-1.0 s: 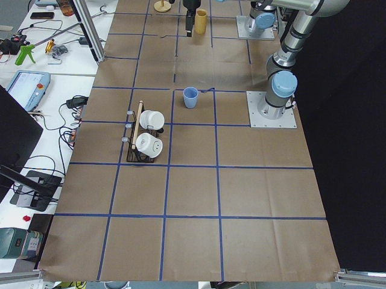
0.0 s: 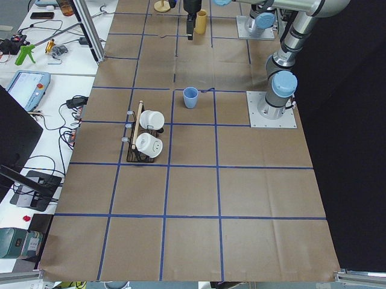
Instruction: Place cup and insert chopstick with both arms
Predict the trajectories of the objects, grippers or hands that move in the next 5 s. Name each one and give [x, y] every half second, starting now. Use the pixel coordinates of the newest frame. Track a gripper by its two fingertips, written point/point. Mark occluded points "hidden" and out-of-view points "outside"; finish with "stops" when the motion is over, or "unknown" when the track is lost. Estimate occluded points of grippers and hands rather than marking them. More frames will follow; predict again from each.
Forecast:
light blue cup: [191, 98] [191, 98] [191, 98] [191, 98] [190, 93] [188, 87] [187, 81] [183, 70] [179, 59] [176, 53] [175, 53]
right gripper: [190, 40]/[190, 36] [189, 60]/[189, 56] [188, 79]/[188, 74] [189, 91]/[189, 86] [188, 87]/[188, 83] [188, 80]/[188, 78] [187, 74]/[187, 72] [182, 63]/[182, 61] [178, 52]/[178, 50] [175, 46]/[176, 43] [175, 43]/[177, 39]

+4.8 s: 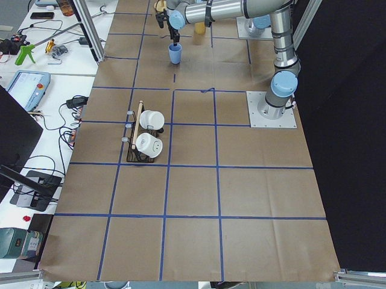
pink chopstick: hidden hidden [180, 10] [177, 17] [172, 30] [172, 39] [173, 42] [171, 43] [169, 44] stops
right gripper: [175, 46]/[177, 43] [175, 41]/[177, 37] [176, 40]/[178, 36] [178, 39]/[179, 35] [180, 38]/[180, 34] [181, 38]/[182, 34] [183, 39]/[183, 35] stops
left gripper: outside outside outside outside [162, 23]/[163, 22] [164, 26]/[165, 25] [164, 29]/[165, 27] [164, 22]/[165, 20] [164, 15]/[166, 12] [165, 8]/[166, 5] [165, 7]/[166, 4]

